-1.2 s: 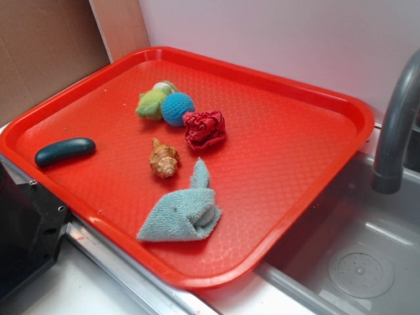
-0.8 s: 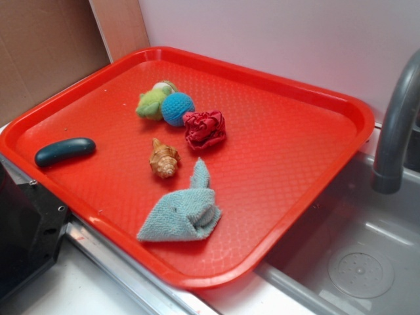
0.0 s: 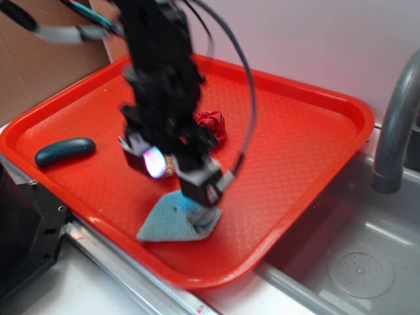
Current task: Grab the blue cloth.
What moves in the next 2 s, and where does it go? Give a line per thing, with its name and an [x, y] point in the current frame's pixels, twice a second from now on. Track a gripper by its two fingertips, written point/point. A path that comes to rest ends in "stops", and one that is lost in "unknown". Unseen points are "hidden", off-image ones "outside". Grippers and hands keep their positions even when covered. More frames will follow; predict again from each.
light blue cloth: [182, 211] [167, 217] [152, 223] [51, 136] [21, 47]
robot's right gripper: [153, 176]/[198, 199] [208, 216]/[251, 243] [192, 213]/[214, 232] [80, 114]/[92, 120] [64, 23]/[76, 25]

